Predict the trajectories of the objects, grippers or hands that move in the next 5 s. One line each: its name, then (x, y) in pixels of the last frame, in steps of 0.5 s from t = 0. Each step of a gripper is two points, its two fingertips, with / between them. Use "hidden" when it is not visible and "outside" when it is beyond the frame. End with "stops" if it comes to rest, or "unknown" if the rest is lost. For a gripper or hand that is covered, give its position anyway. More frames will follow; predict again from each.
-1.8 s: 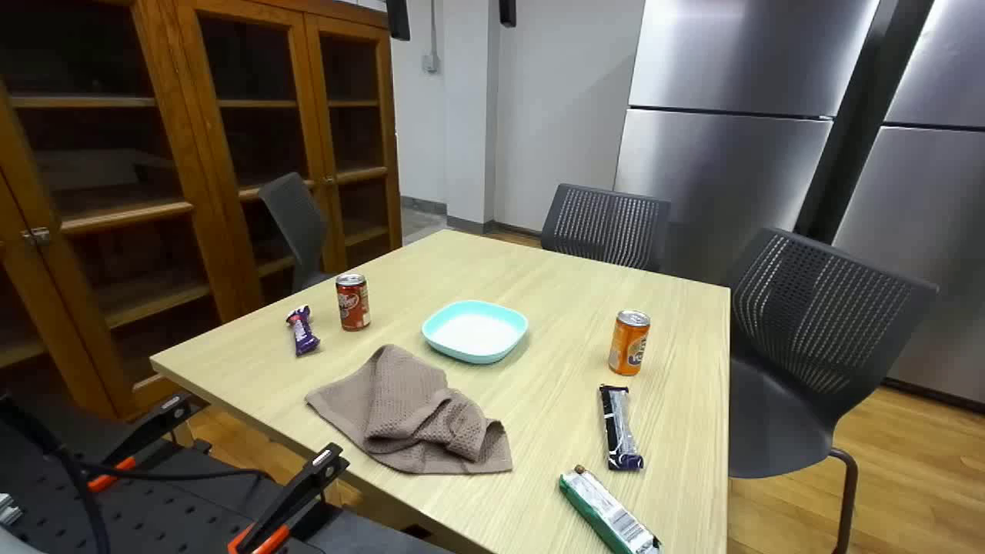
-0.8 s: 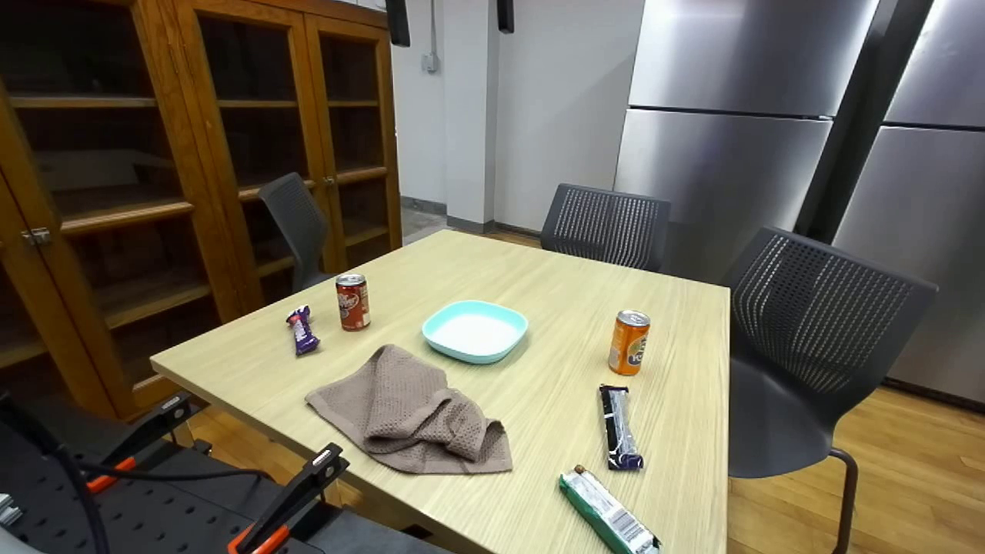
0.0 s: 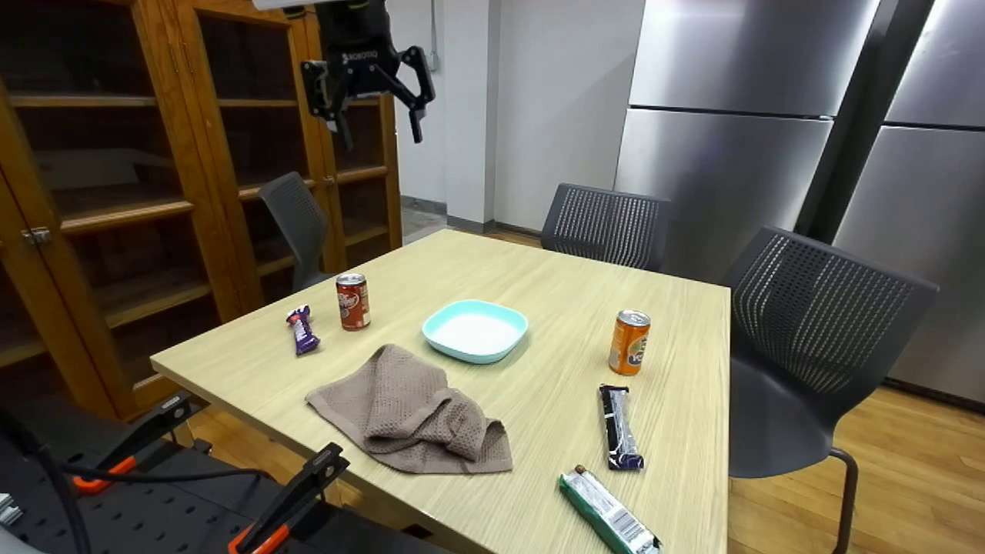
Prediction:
gripper: (420, 141)/(354, 149) (371, 185)/(312, 193) (367, 200)/(309, 208) (366, 201)/(309, 209) (345, 218)/(291, 225) (334, 255)/(284, 261) (317, 266)/(267, 275) (325, 290)/(275, 299) (325, 303)/(277, 314) (319, 307)/(272, 320) (321, 318)/(274, 331)

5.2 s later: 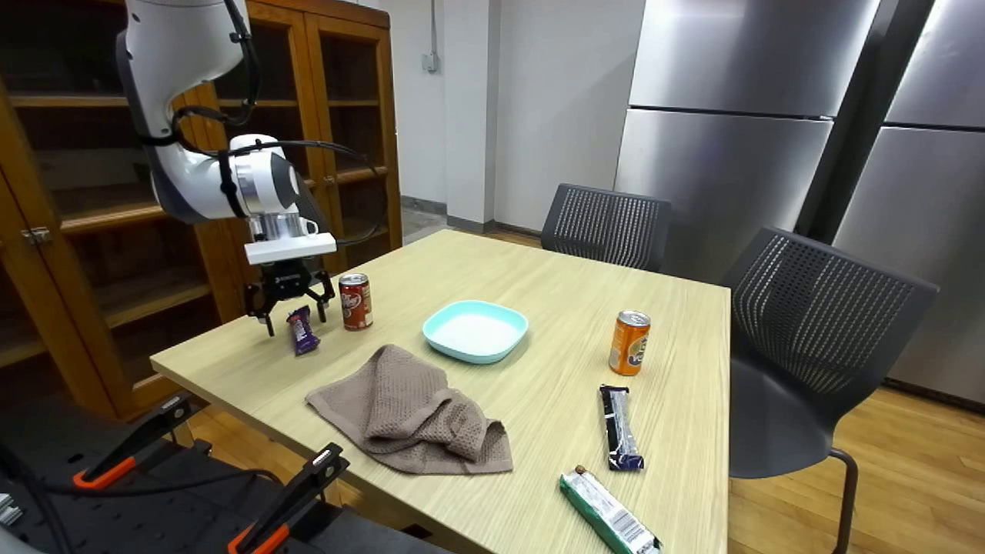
purple candy bar: (303, 331) (302, 321) (301, 312) (295, 288) (309, 243) (343, 223) (375, 243) (406, 263) (428, 285) (441, 293) (441, 304)
gripper: (321, 321)/(275, 334) (314, 329)/(290, 336) (309, 320)/(302, 322) (299, 289)/(293, 291) (316, 243)/(310, 244) (352, 221)/(345, 220) (387, 240)/(381, 239) (419, 263)/(413, 261) (441, 285)/(436, 283) (456, 292)/(451, 290) (453, 306)/(448, 304)

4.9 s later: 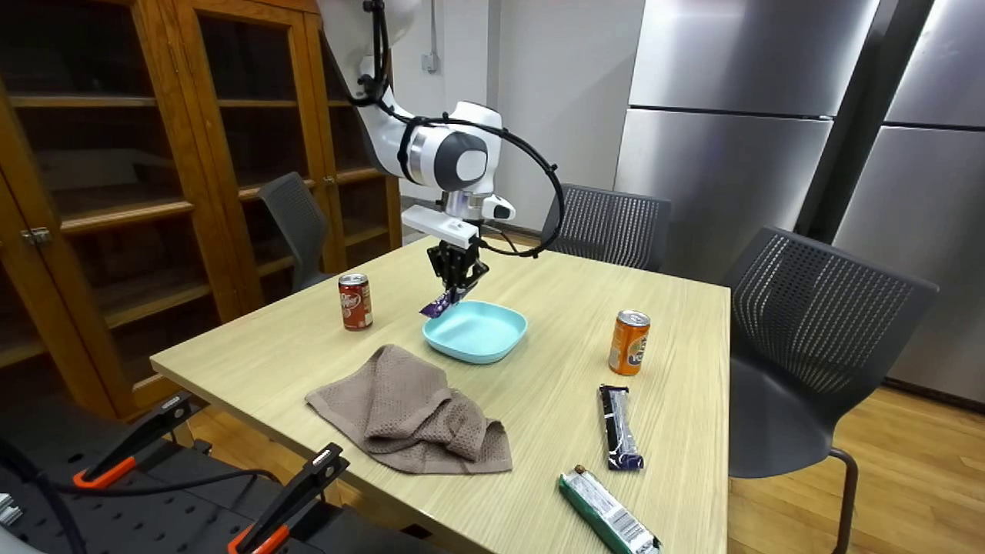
purple candy bar: (442, 302) (437, 309) (445, 317) (450, 319) stops
gripper: (455, 302)/(450, 300) (450, 309)/(445, 307) (451, 314)/(445, 311) (456, 287)/(427, 279) (423, 248)/(381, 243) (422, 249)/(380, 244) (422, 249)/(381, 243) (443, 250)/(405, 243) (503, 259)/(463, 251) (548, 280)/(504, 271) (580, 318)/(529, 311)

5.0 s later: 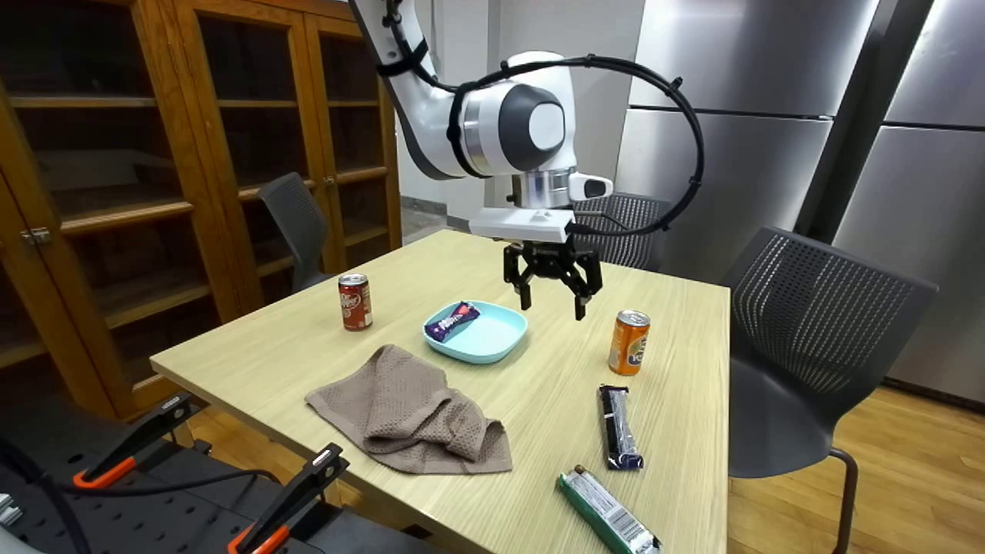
gripper: (580, 318)/(529, 311) (610, 354)/(552, 351) (626, 389)/(566, 384) (626, 387)/(567, 383) (626, 393)/(567, 388) (631, 410)/(571, 405) (641, 417)/(581, 413) (645, 423)/(586, 419) (643, 427)/(596, 424) (626, 426)/(608, 425) (633, 420)/(616, 419)

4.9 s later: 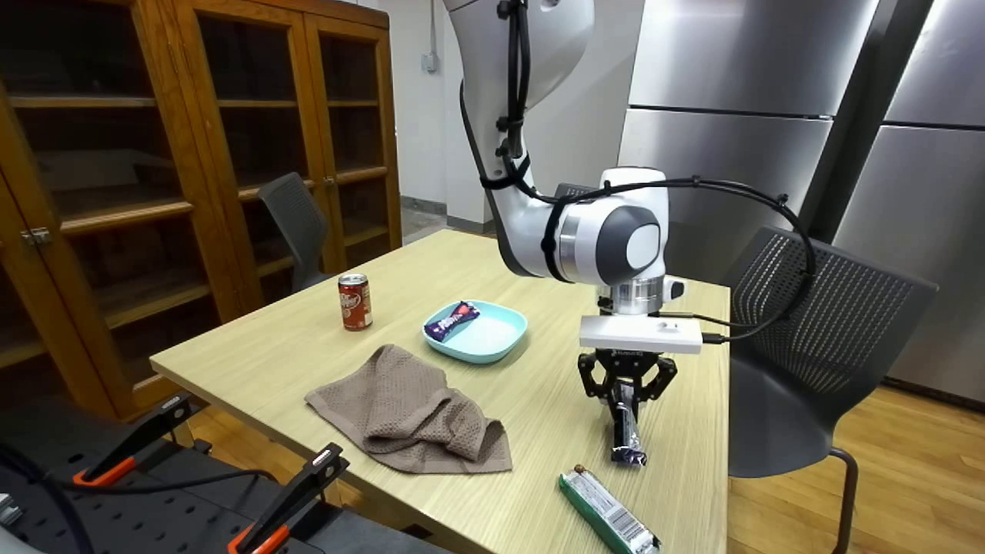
black and silver snack bar: (626, 423) (606, 395) (559, 369) (519, 346) (500, 323) (482, 314) (469, 322) stops
gripper: (632, 423)/(615, 422) (614, 396)/(597, 395) (566, 371)/(550, 370) (527, 347)/(512, 346) (508, 326)/(494, 325) (491, 317)/(477, 316) (478, 324)/(465, 322) (478, 326)/(466, 322) (489, 324)/(459, 316) (511, 329)/(468, 323) (538, 339)/(490, 340)

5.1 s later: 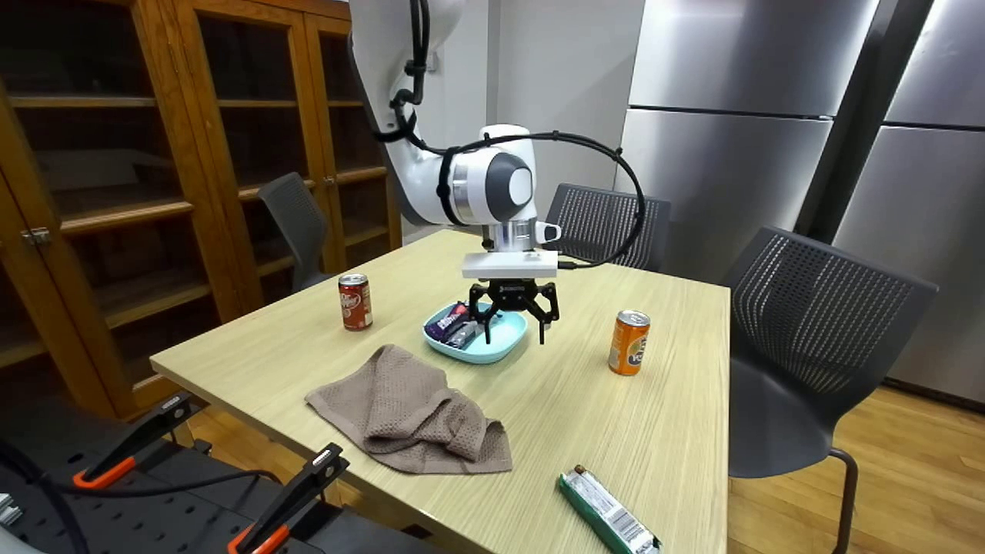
gripper: (540, 342)/(491, 344) (559, 365)/(505, 365) (604, 381)/(541, 383) (640, 410)/(574, 421) (635, 428)/(570, 442) (632, 440)/(569, 456) (633, 481)/(577, 507) (640, 496)/(589, 526) (636, 488)/(592, 523) (630, 490)/(590, 528) (632, 491)/(609, 519)

